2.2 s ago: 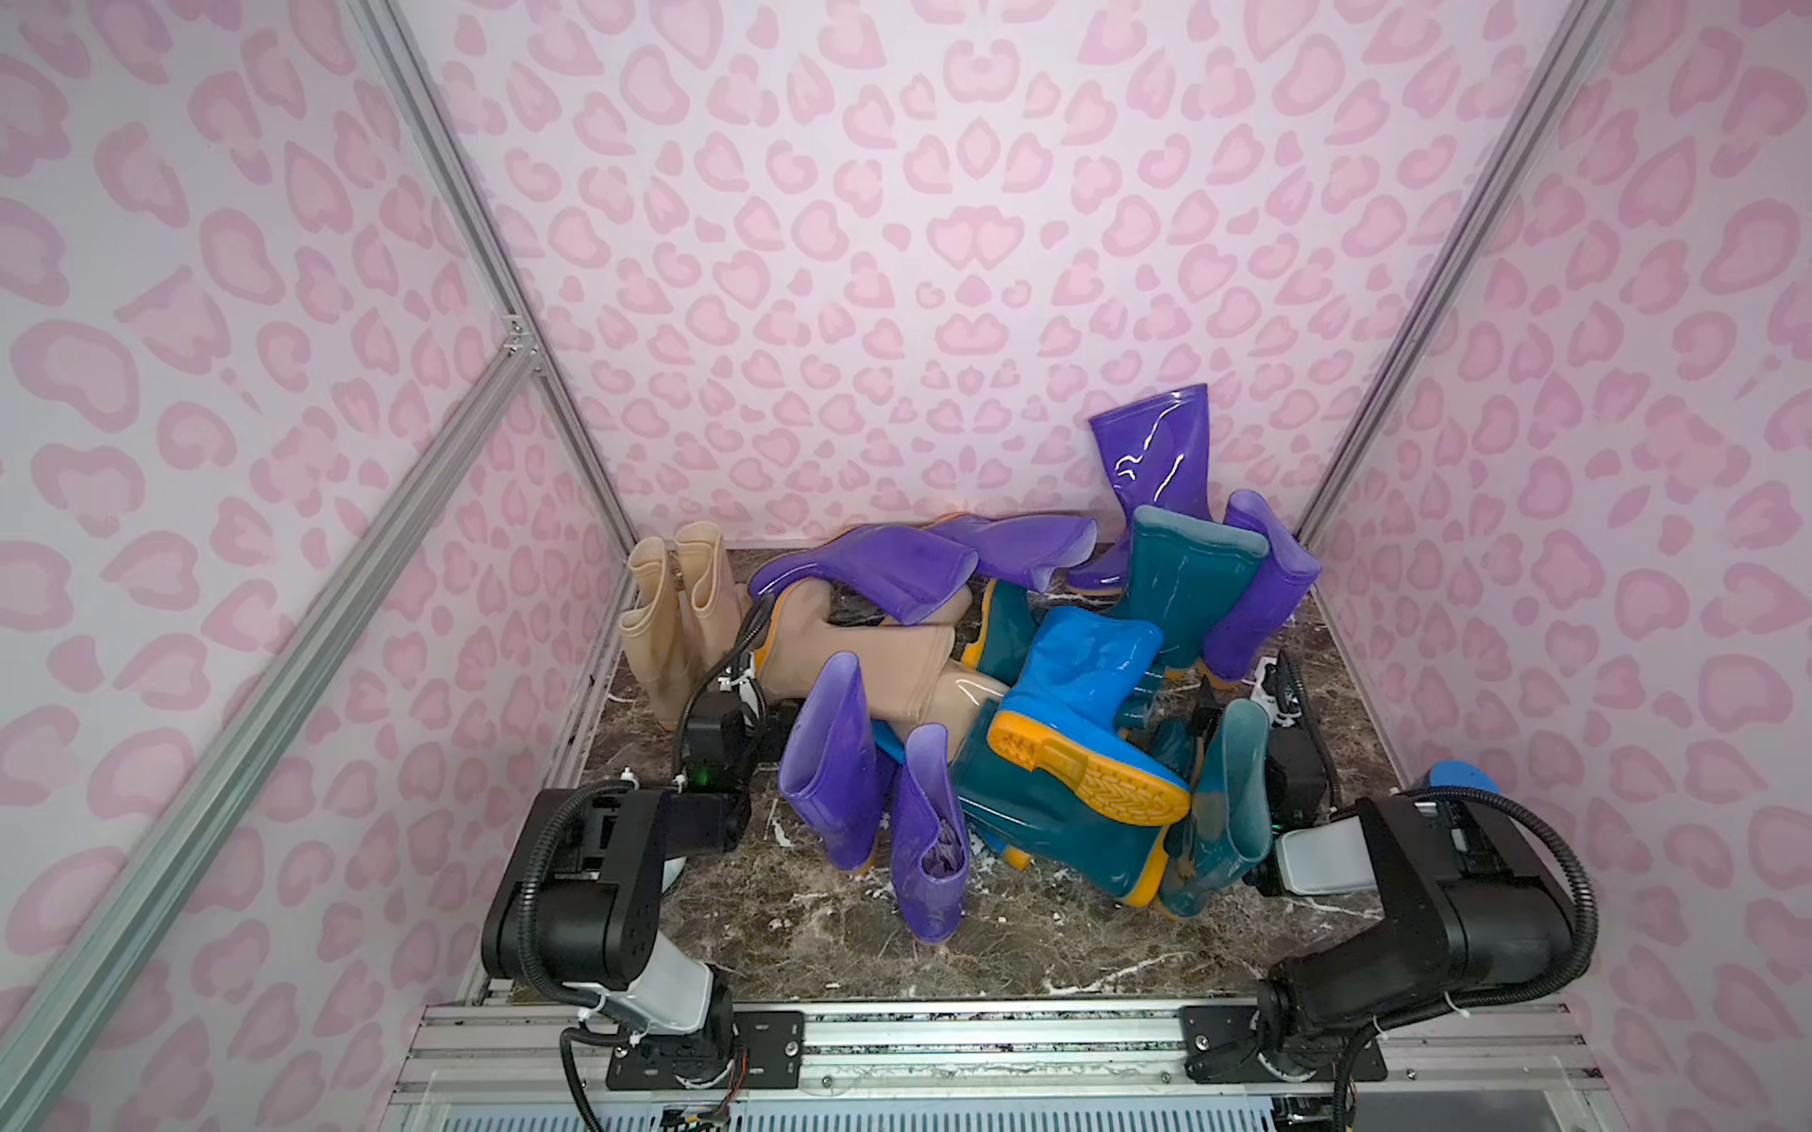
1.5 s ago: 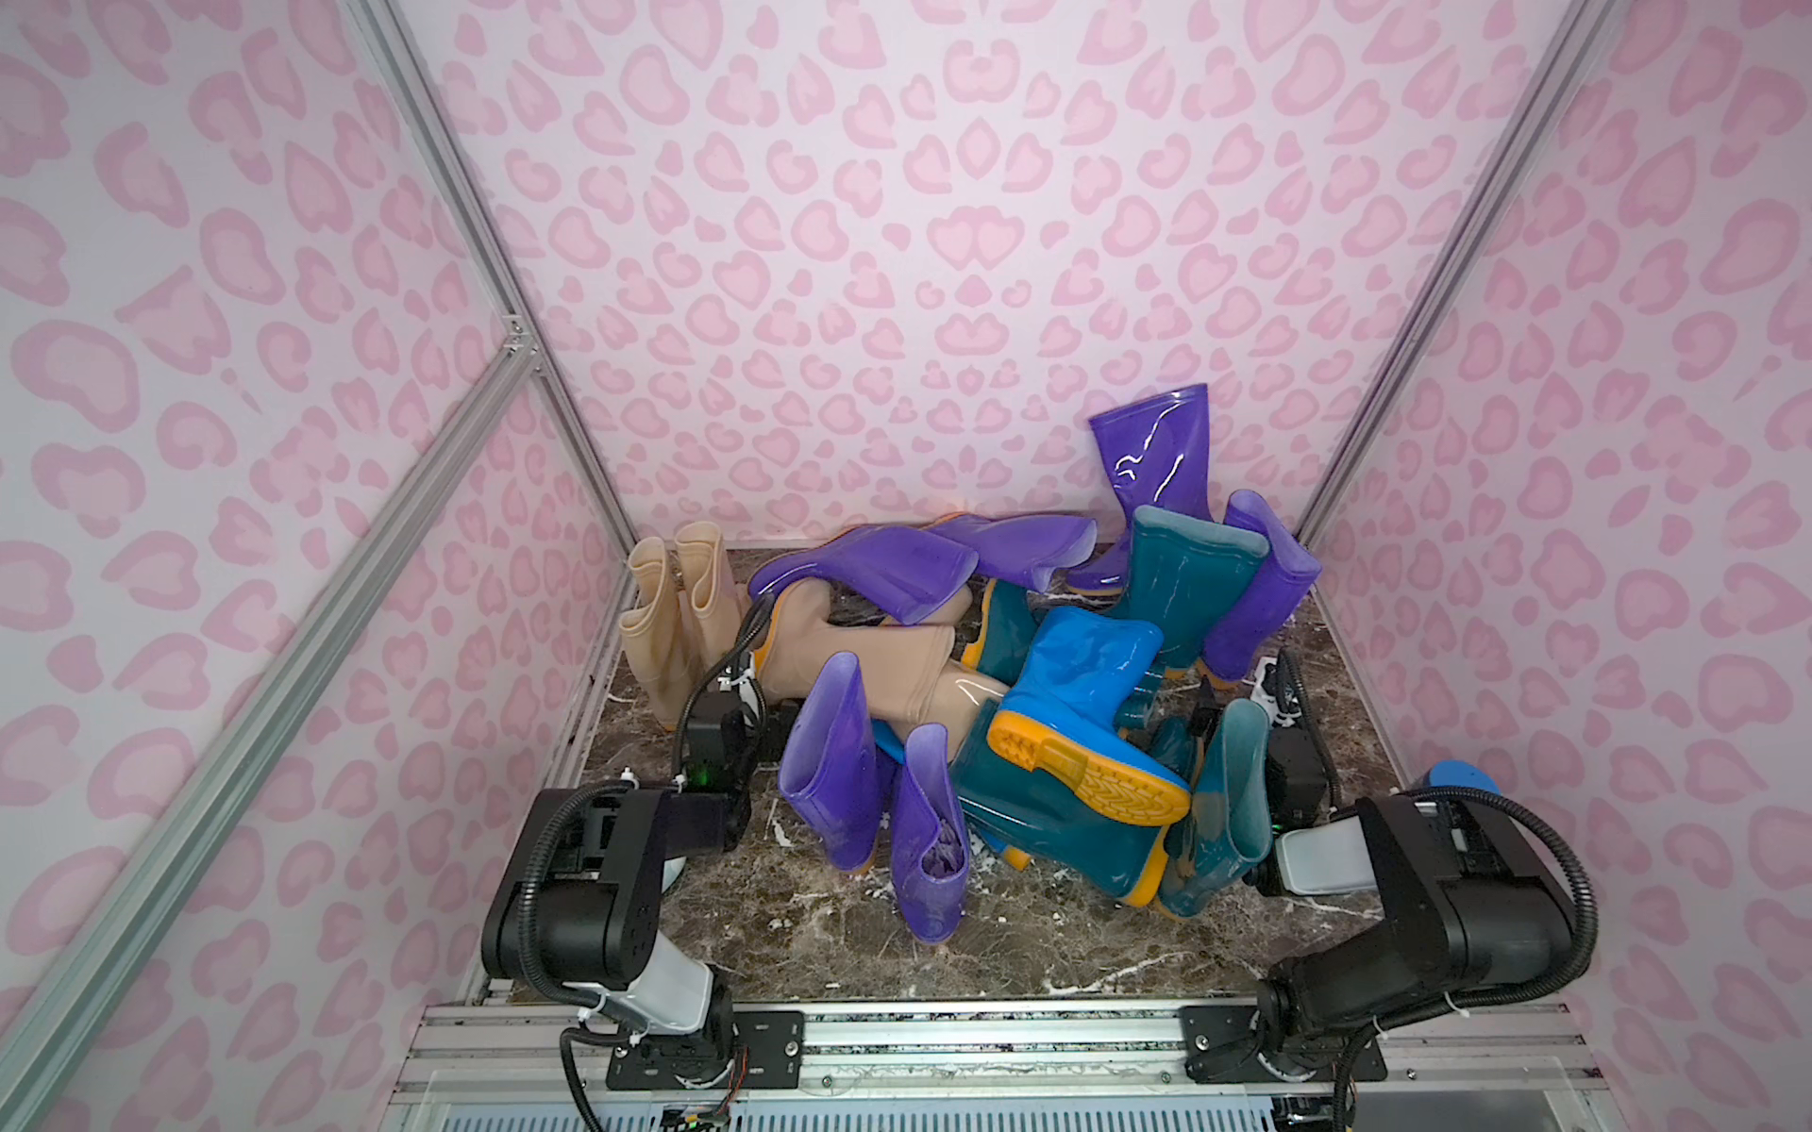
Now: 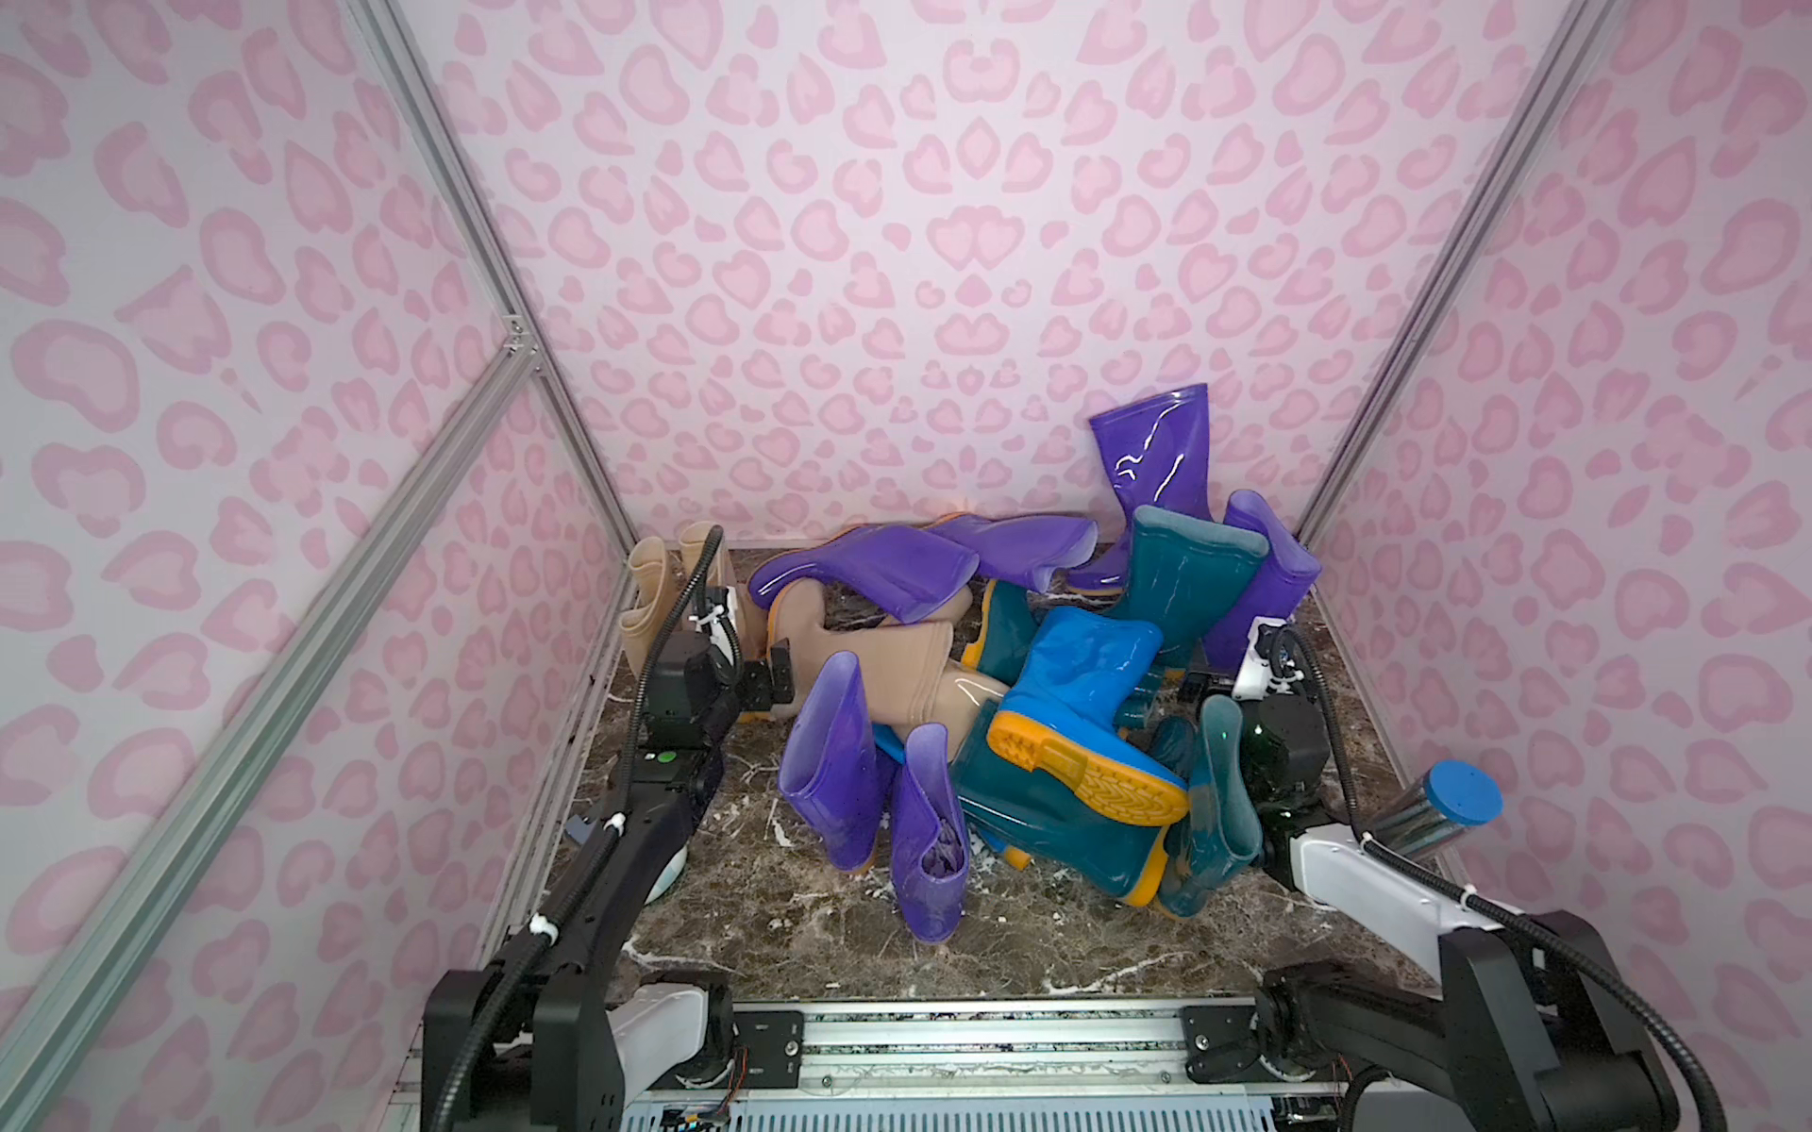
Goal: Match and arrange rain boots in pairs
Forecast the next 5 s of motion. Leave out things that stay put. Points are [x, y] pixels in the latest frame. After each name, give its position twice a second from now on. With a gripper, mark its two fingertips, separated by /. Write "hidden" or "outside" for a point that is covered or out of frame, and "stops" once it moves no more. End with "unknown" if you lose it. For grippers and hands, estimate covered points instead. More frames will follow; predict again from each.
dark purple rain boot: [1257, 586] [1257, 586] [1257, 586] [1257, 586] [1257, 586] [1257, 586] [1257, 586] [1257, 586] [1262, 591] [1281, 610] [1307, 637]
dark purple rain boot: [1150, 490] [1150, 490] [1150, 490] [1150, 490] [1150, 490] [1150, 490] [1150, 490] [1150, 490] [1155, 491] [1173, 507] [1197, 530]
robot's left gripper: [713, 643]/[787, 644] [683, 571]/[767, 568] [739, 563]/[801, 536] [867, 551]/[896, 544] [920, 599]/[944, 594] [921, 603]/[945, 597] [921, 604]/[945, 598] [922, 605]/[946, 598] [921, 606]/[944, 599] stops
robot's right gripper: [1200, 641]/[1279, 651] [1237, 537]/[1325, 557] [1243, 430]/[1316, 450] [1313, 498]/[1362, 511] [1277, 541]/[1331, 549] [1270, 551]/[1304, 556] [1289, 558]/[1333, 566] [1272, 574]/[1325, 585] [1275, 549]/[1276, 549] [1354, 543]/[1357, 544] [1396, 566]/[1399, 567]

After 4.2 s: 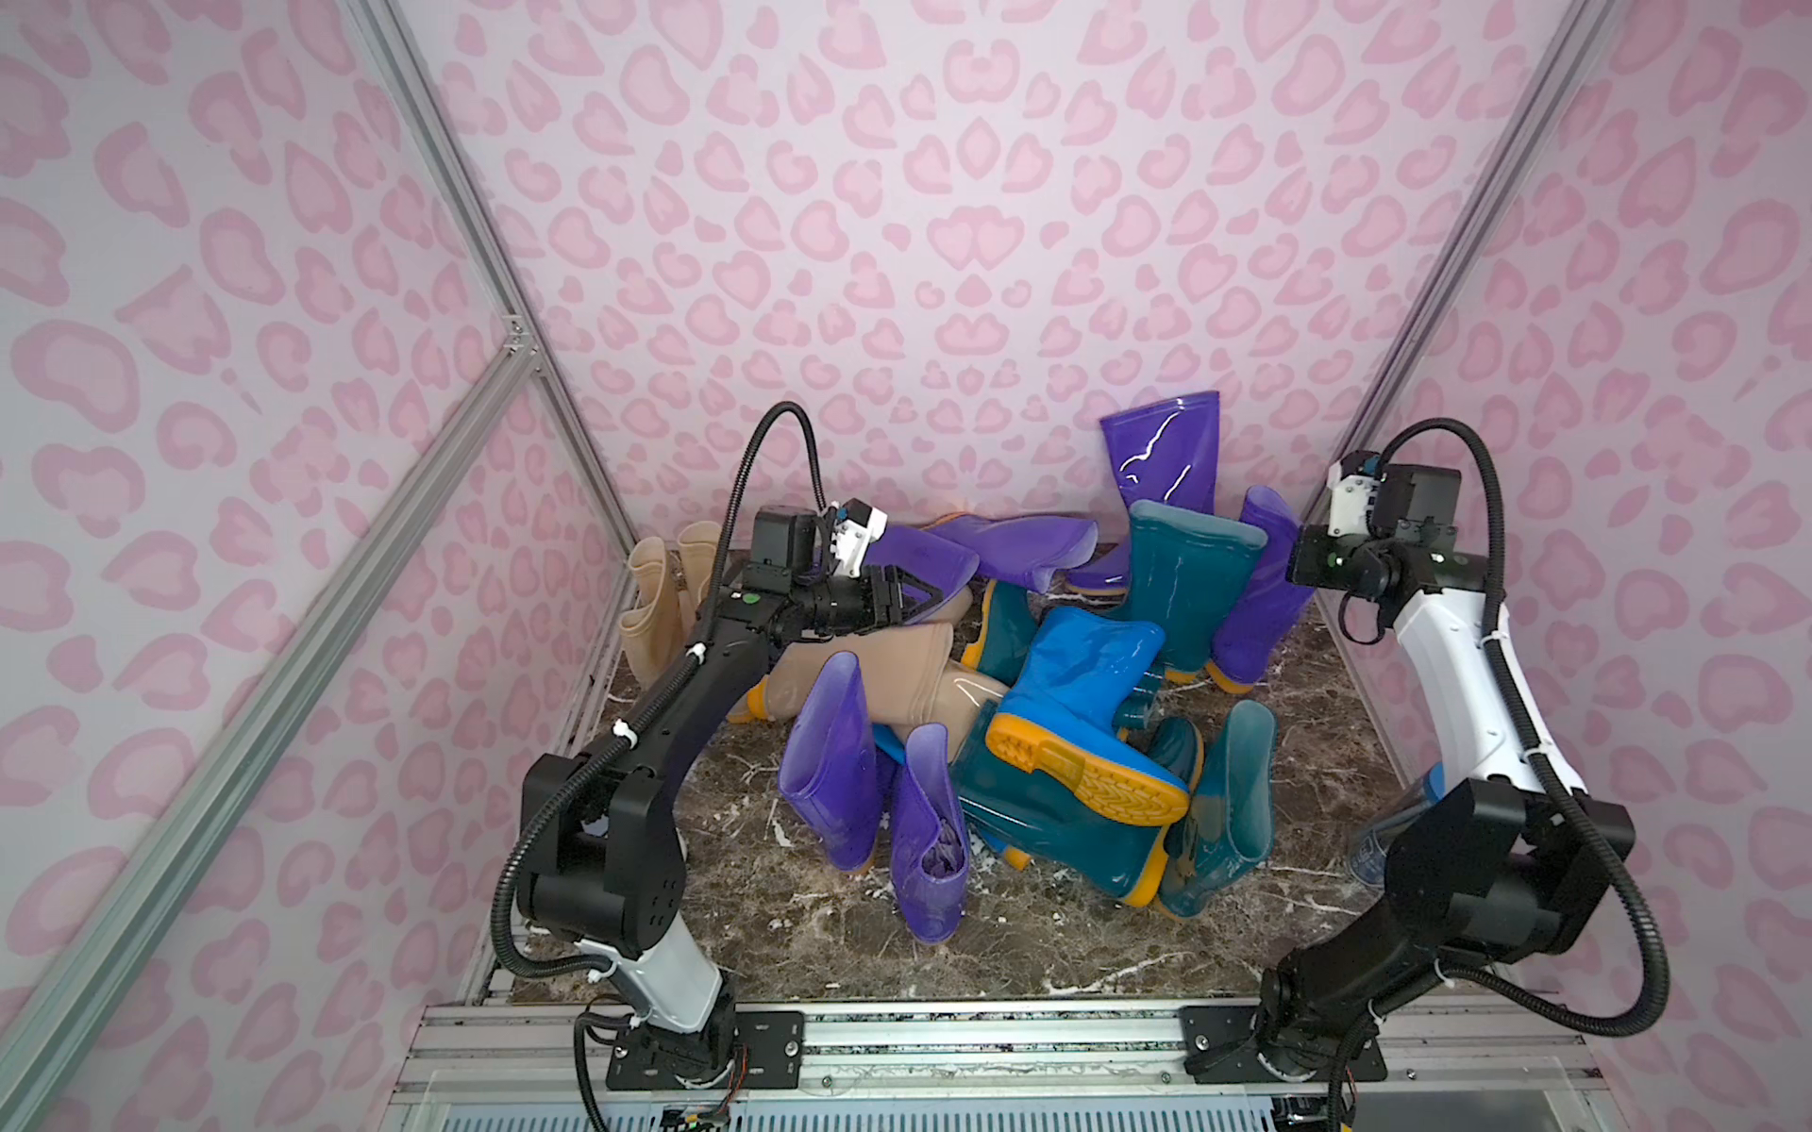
dark purple rain boot: [1266, 594] [1291, 621] [1317, 648] [1339, 671] stops
dark purple rain boot: [1158, 492] [1183, 516] [1207, 540] [1229, 560] [1229, 560] [1229, 566] [1217, 569] [1212, 569] [1226, 566] stops
teal rain boot: [1178, 589] [1180, 591] [1182, 593] [1183, 594] [1177, 596] [1155, 594] [1130, 572] [1130, 558] [1164, 589] stops
robot's left gripper: [917, 603]/[940, 596] [914, 601]/[936, 594] [909, 597]/[930, 590] [902, 593]/[927, 585] [902, 593]/[927, 586] [900, 594]/[925, 588] [886, 586]/[911, 580] stops
robot's right gripper: [1300, 548]/[1303, 548] [1369, 541]/[1372, 542] [1389, 584]/[1392, 585] [1277, 500]/[1340, 505] [1214, 530]/[1285, 519] [1148, 543]/[1149, 543] [1124, 495]/[1124, 495] [1117, 474]/[1117, 474] [1182, 492]/[1216, 504] [1262, 491]/[1279, 503] [1263, 548]/[1298, 571]

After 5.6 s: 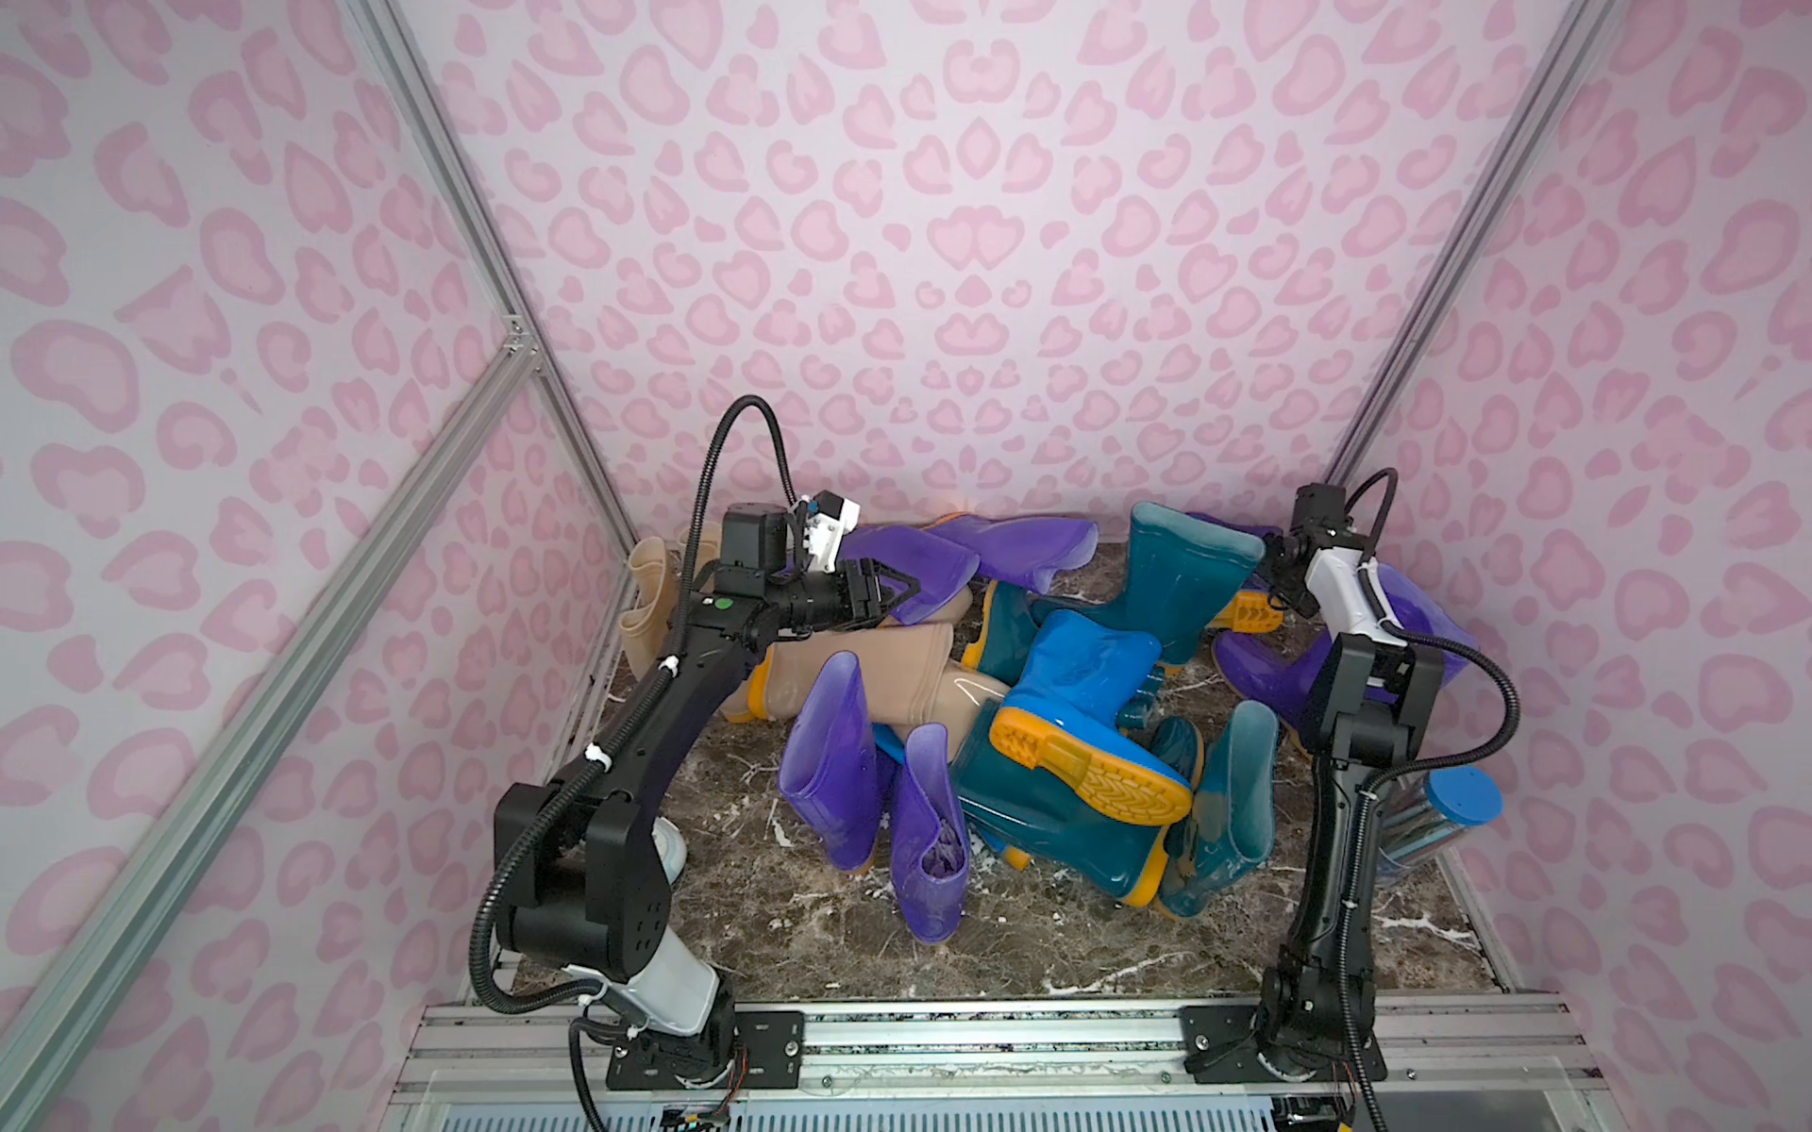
dark purple rain boot: [1229, 563] [1217, 560] [1183, 515] [1214, 501] [1234, 516] [1232, 554] [1232, 568] [1232, 565] [1235, 549] [1236, 473] [1225, 548]
robot's right gripper: [1256, 567]/[1297, 599] [1233, 561]/[1234, 562] [1194, 490]/[1196, 490] [1244, 448]/[1246, 449] [1228, 515]/[1230, 516] [1235, 579]/[1273, 592] [1212, 550]/[1256, 558] [1214, 532]/[1271, 539] [1247, 489]/[1249, 490] [1251, 417]/[1253, 418] [1219, 520]/[1242, 525]

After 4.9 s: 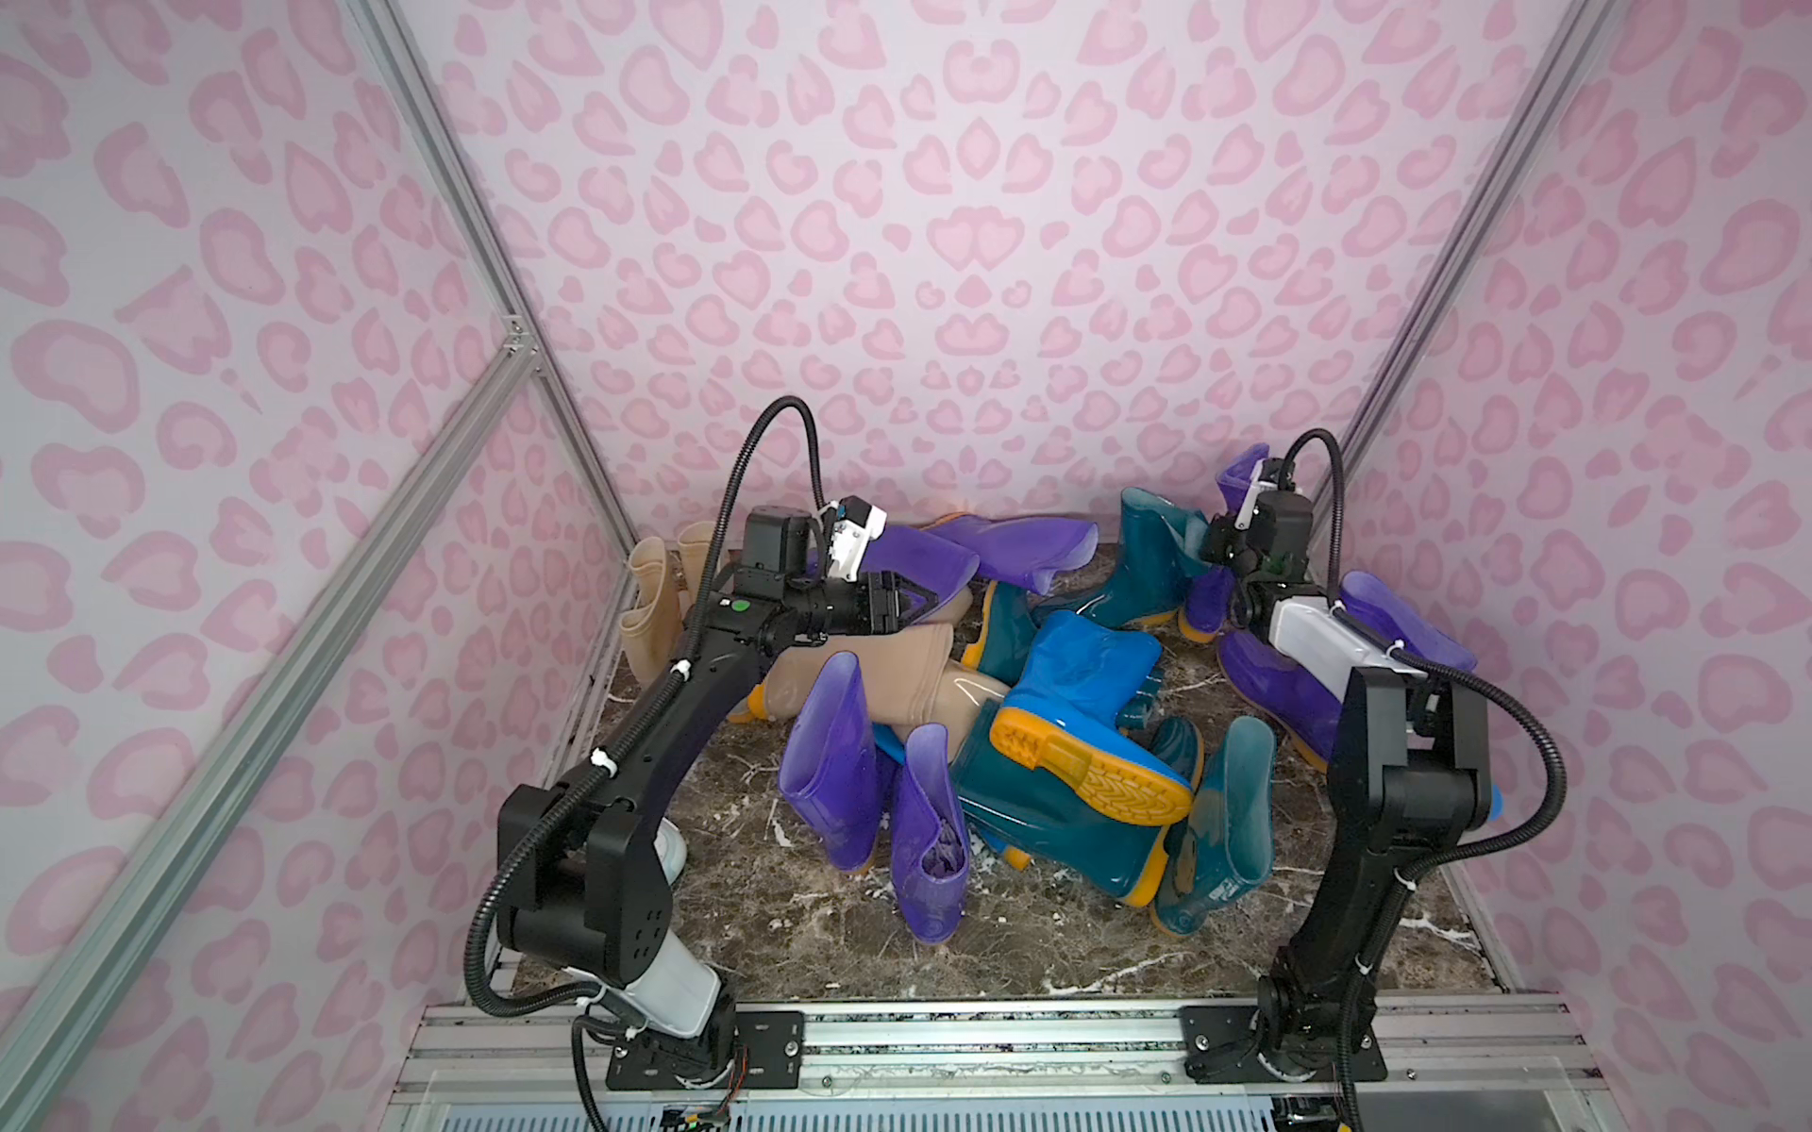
dark purple rain boot: [1342, 674] [1342, 674] [1342, 674] [1340, 671] [1332, 664] [1323, 620] [1309, 582] stops
robot's right gripper: [1226, 516]/[1230, 517] [1239, 471]/[1300, 482] [1400, 589]/[1496, 621] [1378, 580]/[1437, 593] [1356, 575]/[1357, 575] [1396, 531]/[1397, 531] [1354, 507]/[1355, 507] [1361, 514]/[1362, 514] [1309, 462]/[1360, 469] [1255, 489]/[1311, 498] [1283, 511]/[1285, 511]

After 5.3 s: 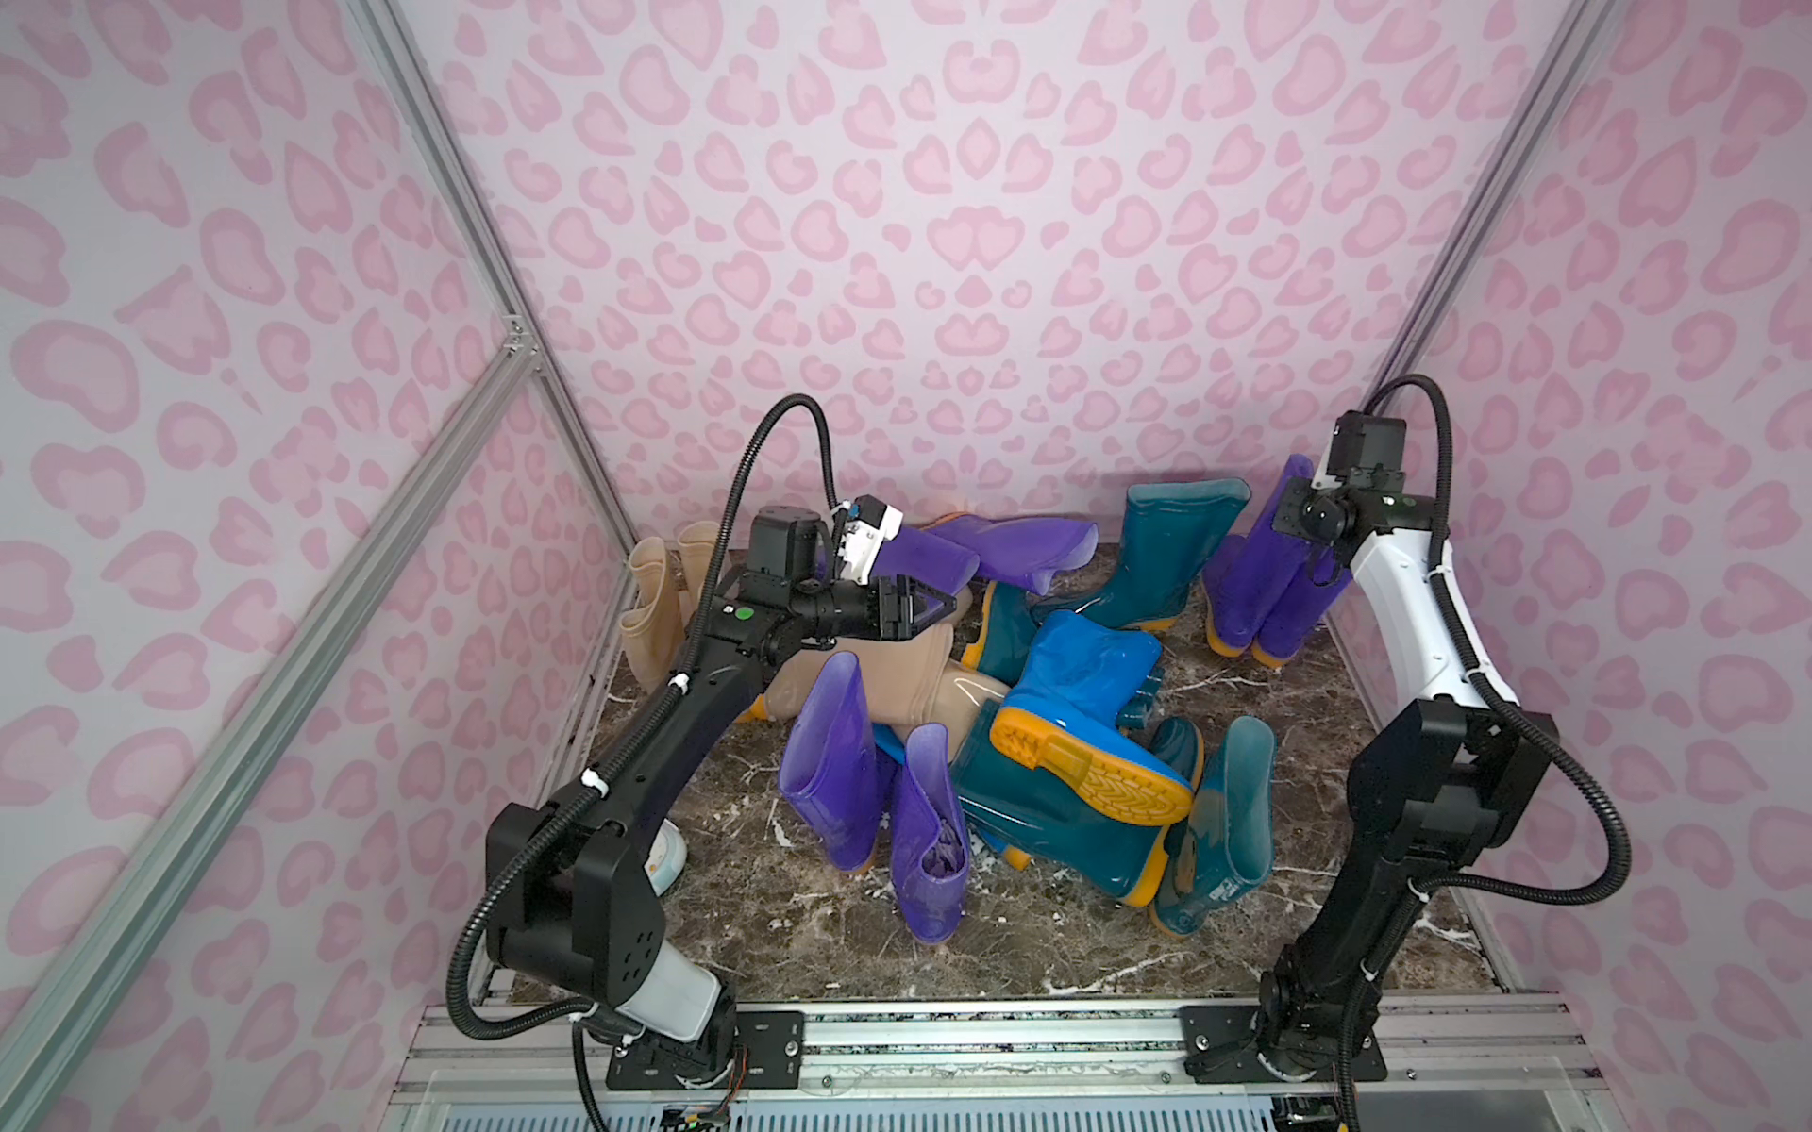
robot's left gripper: [927, 604]/[954, 605] [912, 589]/[945, 591] [802, 598]/[864, 601] [640, 604]/[714, 580] [619, 586]/[664, 563] [656, 581]/[660, 579] [618, 553]/[645, 542] [644, 601]/[664, 594] [627, 580]/[631, 578] [611, 555]/[615, 554] [597, 562]/[649, 558]
robot's right gripper: [1304, 508]/[1307, 509] [1267, 501]/[1304, 508] [1270, 456]/[1320, 464] [1070, 490]/[1103, 488] [1019, 548]/[1052, 544] [1018, 553]/[1050, 549] [1012, 556]/[1045, 552] stops

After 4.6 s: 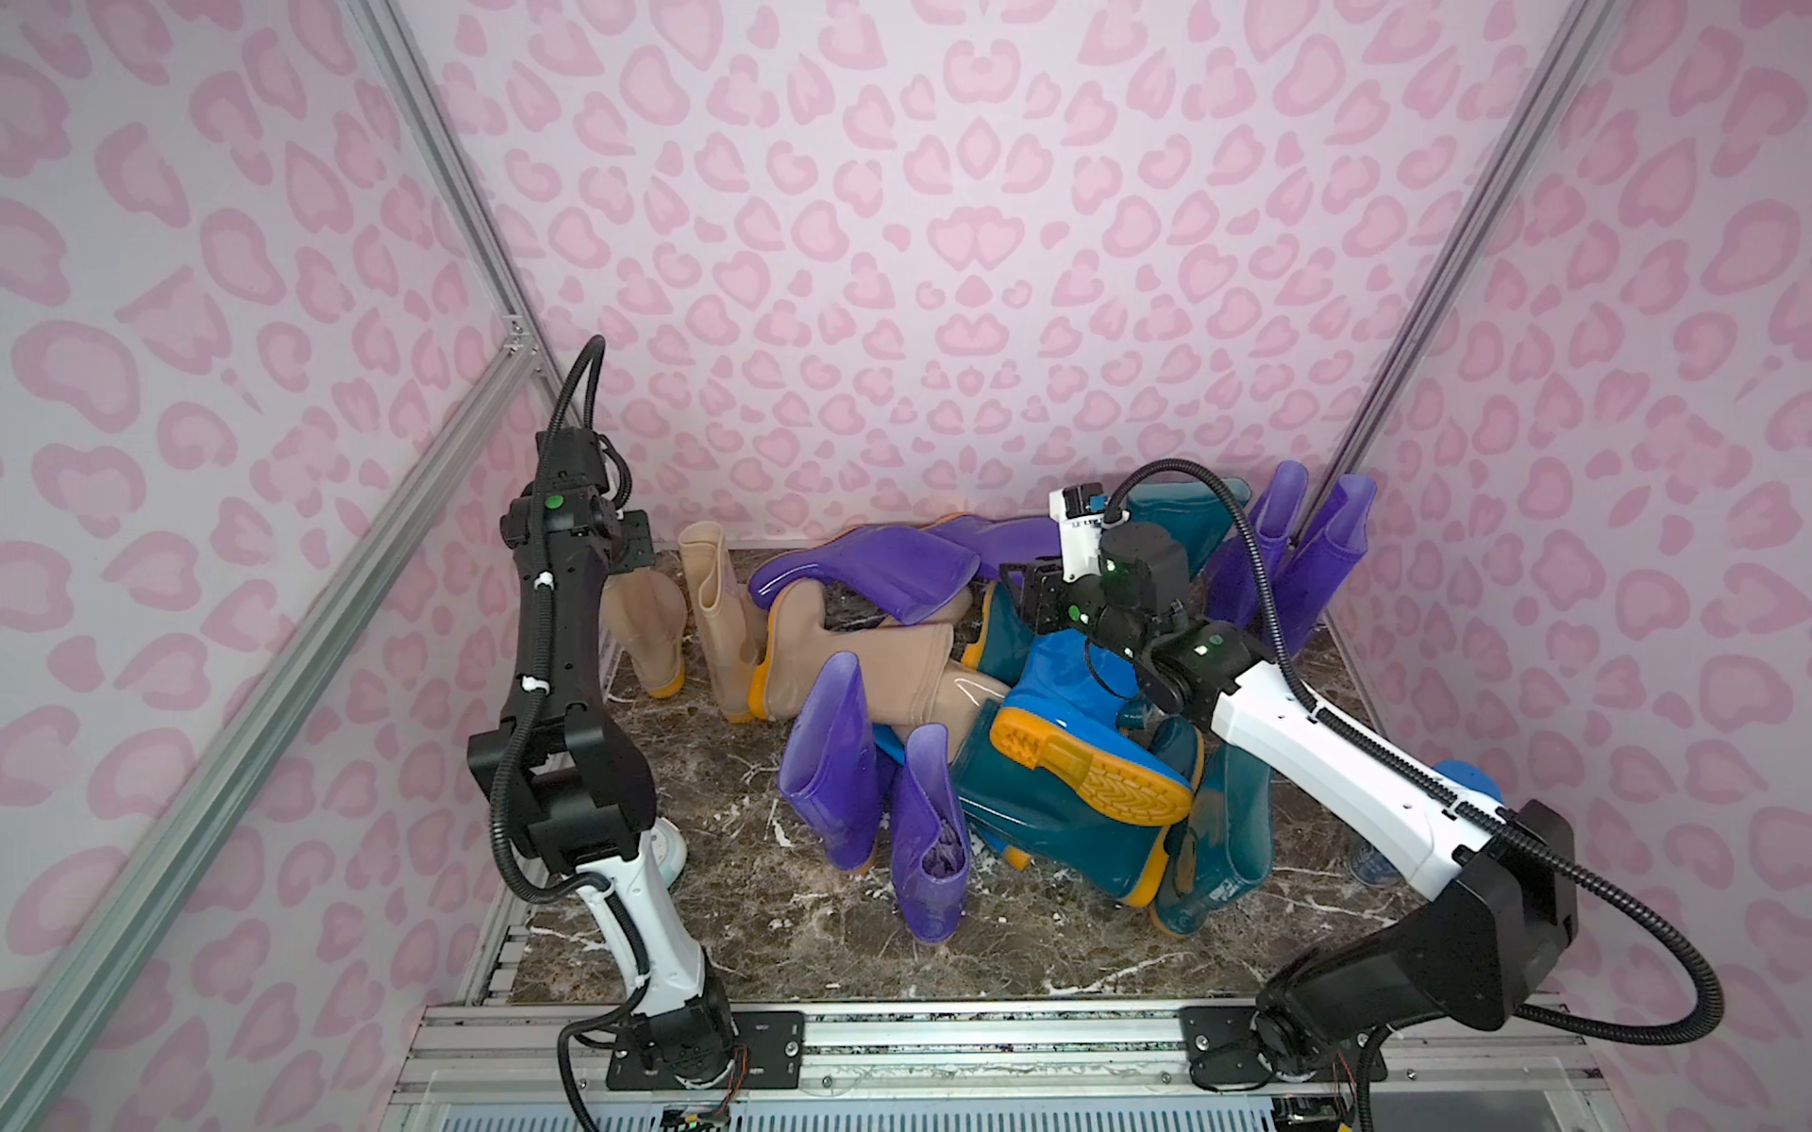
beige rain boot: [719, 620] [719, 620] [721, 623] [703, 612] [699, 591] stops
beige rain boot: [844, 659] [844, 659] [844, 659] [844, 659] [844, 659] [844, 659] [844, 659] [844, 659] [835, 655] [783, 636] [754, 622]
robot's left gripper: [613, 553]/[617, 553] [589, 553]/[650, 548] [683, 558]/[745, 555] [674, 564]/[679, 564] [667, 539]/[670, 539] [676, 536]/[740, 523] [768, 628]/[841, 630] [787, 633]/[857, 635] [772, 629]/[842, 632] [740, 630]/[811, 631] [712, 669]/[792, 660]
robot's right gripper: [1002, 568]/[1035, 562] [1000, 558]/[1036, 551] [1000, 562]/[1041, 554] [1004, 574]/[1044, 565] [1004, 574]/[1042, 566] [1008, 574]/[1048, 564] [1007, 578]/[1050, 567] [923, 596]/[964, 592] [914, 640]/[923, 640] [809, 594]/[811, 594] [738, 607]/[760, 608]

